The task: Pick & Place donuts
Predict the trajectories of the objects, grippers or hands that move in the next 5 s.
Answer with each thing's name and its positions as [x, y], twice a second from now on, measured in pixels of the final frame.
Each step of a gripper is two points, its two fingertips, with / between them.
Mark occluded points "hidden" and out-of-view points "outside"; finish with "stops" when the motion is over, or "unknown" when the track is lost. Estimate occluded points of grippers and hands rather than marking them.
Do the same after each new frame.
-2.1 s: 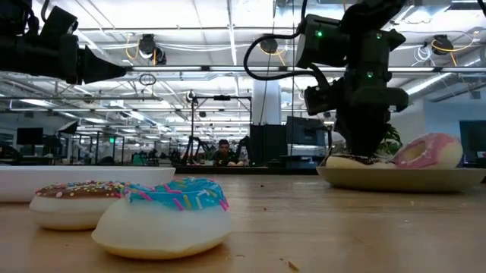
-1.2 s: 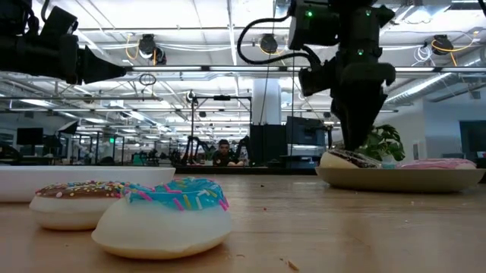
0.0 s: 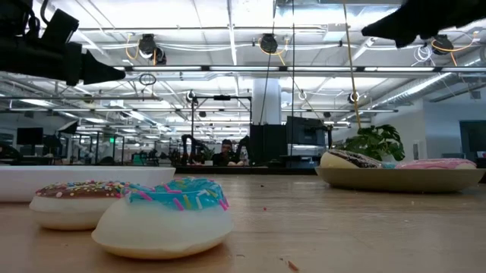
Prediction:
robot's left gripper: [128, 75]/[128, 75] [128, 71]/[128, 70] [128, 74]/[128, 73] [128, 71]/[129, 70] [126, 71]/[125, 69] [110, 56]/[109, 53] outside outside outside outside outside
robot's right gripper: [367, 31]/[367, 31] [386, 28]/[386, 28] [389, 38]/[389, 38] [407, 18]/[407, 18] [407, 24]/[407, 24] [406, 34]/[406, 34] [407, 17]/[407, 17] [417, 11]/[417, 11] [416, 16]/[416, 16] stops

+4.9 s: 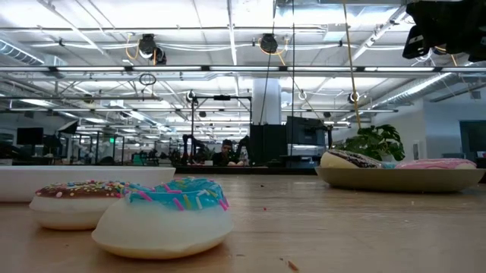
white frosted donut: hidden hidden hidden [3, 50] [122, 95] [119, 143] [118, 172] stops
robot's left gripper: outside outside outside [7, 79]/outside [123, 107]/[120, 107] [129, 156]/[121, 162] [124, 178]/[117, 184] [126, 175]/[113, 187] [126, 127]/[112, 129] [101, 55]/[77, 37] [81, 37]/[79, 35]

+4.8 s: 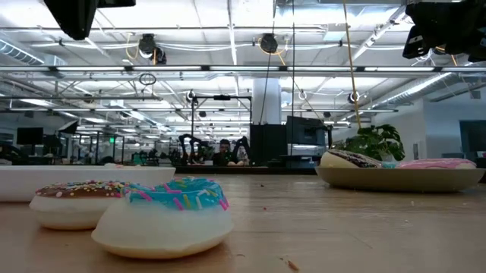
hot pink frosted donut: hidden hidden hidden hidden hidden hidden hidden hidden hidden [15, 42] [47, 2]
robot's left gripper: [76, 43]/[73, 40] [80, 22]/[79, 21] outside outside [6, 72]/outside outside [10, 175]/outside outside outside [29, 38]/outside [70, 15]/outside

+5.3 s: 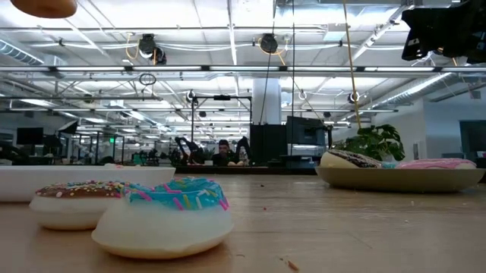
hot pink frosted donut: [44, 3] [52, 100] [73, 161] [74, 171] stops
robot's left gripper: [66, 19]/outside [70, 112]/[58, 110] [93, 169]/[83, 170] [95, 172]/[72, 174] [111, 146]/[85, 143] [148, 29]/[135, 7] [146, 20]/[145, 17] [183, 72]/[182, 70] [168, 96]/[157, 92] [146, 113]/[80, 96] [146, 165]/[2, 174]

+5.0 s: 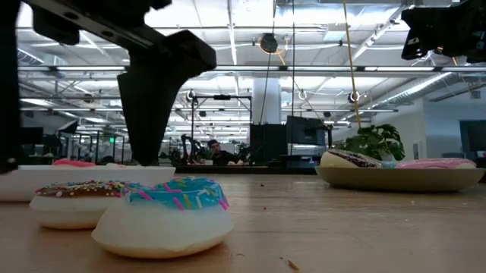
hot pink frosted donut: [74, 174] [74, 174] [74, 174] [74, 174] [74, 174] [74, 174] [74, 174] [74, 173] [75, 168] [77, 163] [90, 175]
chocolate sprinkled donut: [80, 206] [80, 206] [80, 206] [90, 204] [97, 147] [67, 91] [41, 56] [36, 103] [34, 136] [32, 169] [43, 149]
robot's left gripper: [146, 165]/[2, 174] [133, 209]/outside [150, 208]/[4, 243] [138, 212]/[50, 232] [117, 172]/[72, 174] [111, 24]/outside [59, 83]/[29, 66] [60, 118]/[31, 106] [82, 142]/[61, 137] [56, 179]/[32, 180] [67, 165]/[41, 163]

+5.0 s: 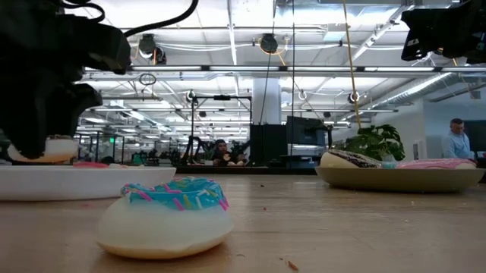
chocolate sprinkled donut: [43, 149] [33, 165] [30, 165] [35, 178] stops
blue sprinkled donut: [165, 219] [165, 219] [165, 219] [165, 219] [165, 219] [165, 219] [165, 219] [165, 219] [165, 219] [161, 219] [146, 221]
robot's left gripper: [67, 165]/[41, 163] [55, 173]/[28, 176] [54, 173]/[21, 177] [81, 154]/[36, 152] [129, 38]/[110, 16] [123, 40]/[122, 39] [166, 75]/[156, 72] [246, 68]/[157, 11] [262, 174]/[98, 182] [232, 242]/[58, 265] [201, 250]/[89, 264]

